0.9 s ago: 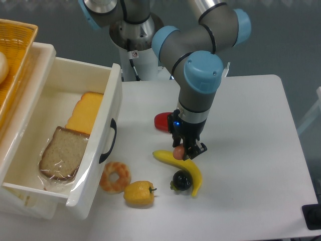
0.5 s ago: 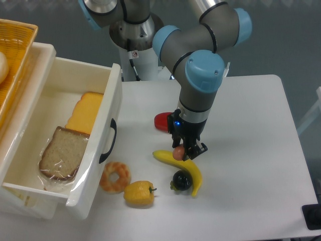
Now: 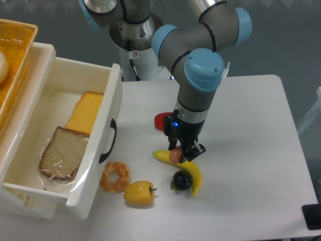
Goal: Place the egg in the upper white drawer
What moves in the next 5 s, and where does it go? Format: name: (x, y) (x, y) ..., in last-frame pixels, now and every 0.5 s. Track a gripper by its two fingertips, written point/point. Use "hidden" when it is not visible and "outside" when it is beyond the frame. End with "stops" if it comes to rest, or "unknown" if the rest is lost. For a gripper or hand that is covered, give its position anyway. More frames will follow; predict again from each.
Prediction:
brown egg: (176, 155) (179, 159) (166, 148) (153, 138) (116, 125) (85, 115) (79, 116) (73, 118) (70, 119) (69, 121) (71, 122)
gripper: (178, 156)/(175, 153) (181, 160)/(178, 156) (177, 157)/(173, 154) (156, 141)/(151, 138) (118, 121)/(114, 118) (82, 115)/(79, 111) (75, 111)/(73, 107) (73, 117)/(71, 112) (69, 121)/(67, 116) (69, 123)/(67, 117) (70, 125)/(67, 117)

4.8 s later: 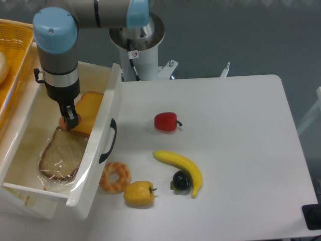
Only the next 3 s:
brown egg: (69, 122) (74, 122) (79, 122) (70, 117) (57, 110) (45, 103) (46, 108)
gripper: (69, 124)/(67, 117) (70, 127)/(66, 116) (71, 128)/(66, 114) (71, 130)/(64, 111) (73, 125)/(64, 102) (87, 117)/(71, 96) (114, 114)/(88, 97)

